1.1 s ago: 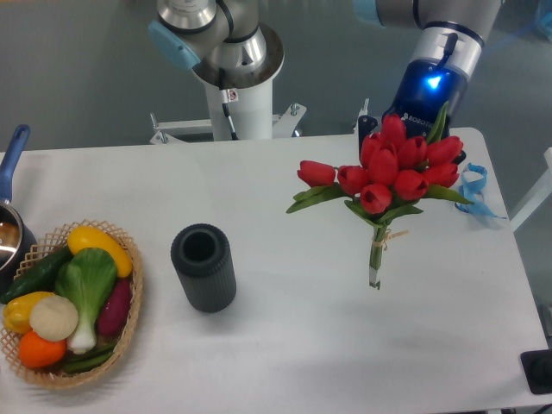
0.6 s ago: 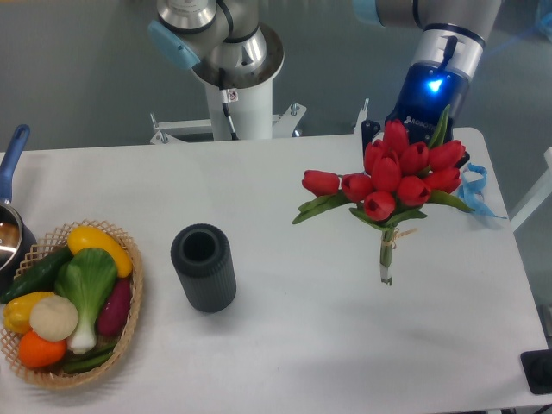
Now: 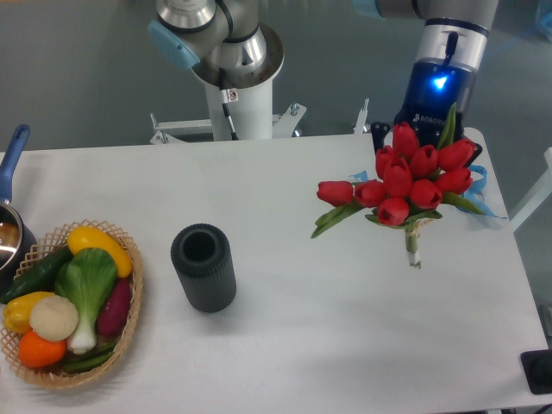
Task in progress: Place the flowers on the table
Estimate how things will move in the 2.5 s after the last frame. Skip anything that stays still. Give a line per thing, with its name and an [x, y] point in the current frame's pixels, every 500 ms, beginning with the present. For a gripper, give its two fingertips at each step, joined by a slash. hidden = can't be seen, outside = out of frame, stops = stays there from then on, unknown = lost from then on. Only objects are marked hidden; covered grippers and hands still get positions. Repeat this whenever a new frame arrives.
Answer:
red tulip bouquet: [405, 185] [386, 215] [368, 253] [366, 287] [370, 309] [373, 317]
gripper: [420, 212]/[393, 204] [412, 223]/[387, 217] [397, 246]/[377, 237] [390, 279]/[372, 269] [402, 301]/[362, 274] [444, 284]/[394, 262]

